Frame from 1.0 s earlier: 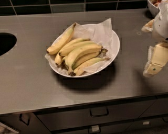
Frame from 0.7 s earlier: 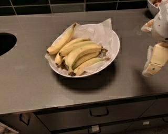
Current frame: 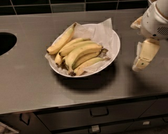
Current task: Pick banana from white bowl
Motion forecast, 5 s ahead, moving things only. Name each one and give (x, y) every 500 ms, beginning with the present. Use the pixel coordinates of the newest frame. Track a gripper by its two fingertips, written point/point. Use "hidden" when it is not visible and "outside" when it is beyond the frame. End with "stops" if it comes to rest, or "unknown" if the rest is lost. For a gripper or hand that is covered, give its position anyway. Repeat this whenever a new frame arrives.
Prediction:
robot gripper with beige fingers: (136, 70)/(132, 26) (123, 66)/(117, 25) (117, 64)/(109, 24) (111, 64)/(102, 26) (102, 62)/(93, 32) (98, 58)/(91, 40) (95, 55)/(90, 41) (94, 52)/(90, 38) (94, 51)/(90, 39) (93, 51)/(90, 41) (93, 52)/(89, 43)

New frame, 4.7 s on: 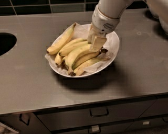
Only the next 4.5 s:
curved yellow banana: (80, 54) (80, 54) (80, 55) (80, 55) (80, 54) (79, 54) (79, 54) (79, 54) (76, 56) (75, 57)
robot gripper with beige fingers: (93, 51)/(90, 42) (93, 53)/(89, 43) (92, 55)/(89, 44) (92, 56)/(88, 44) (91, 57)/(87, 45) (90, 56)/(87, 45) (90, 54)/(87, 45) (90, 54)/(86, 44) (89, 53)/(85, 43) (87, 52)/(83, 41)

